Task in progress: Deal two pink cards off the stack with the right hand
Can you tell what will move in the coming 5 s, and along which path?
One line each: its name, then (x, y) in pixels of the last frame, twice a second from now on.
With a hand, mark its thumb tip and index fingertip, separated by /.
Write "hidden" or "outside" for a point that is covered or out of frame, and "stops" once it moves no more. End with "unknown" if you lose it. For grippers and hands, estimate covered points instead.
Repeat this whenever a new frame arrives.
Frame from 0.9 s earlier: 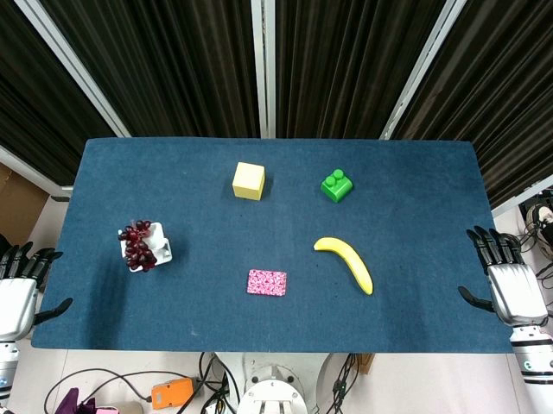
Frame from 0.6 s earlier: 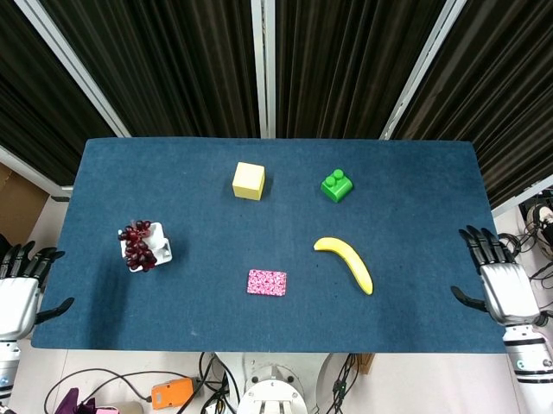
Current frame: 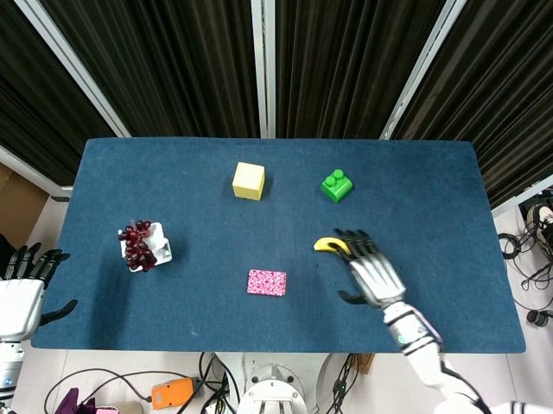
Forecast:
pink patterned card: (267, 283) (267, 283) (267, 283) (267, 283) (268, 280) (274, 264) (284, 244) (289, 233) stops
right robot hand: (339, 292)/(329, 244) (288, 300)/(276, 261) (268, 301)/(260, 264) (268, 297)/(261, 263) (270, 293)/(263, 260) (276, 278)/(272, 245) (285, 258)/(282, 225) (289, 250)/(284, 218) (284, 274)/(274, 242) (277, 293)/(265, 263) (272, 295)/(262, 266)

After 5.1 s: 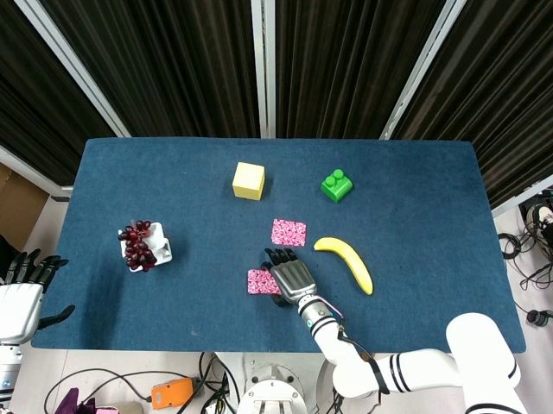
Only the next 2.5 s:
pink patterned card: (267, 282) (266, 279) (308, 271) (326, 277) stops
right robot hand: (272, 295)/(262, 266) (271, 292)/(263, 262) (317, 286)/(307, 254) (334, 291)/(324, 261) (342, 284)/(331, 248) (374, 264)/(366, 222)

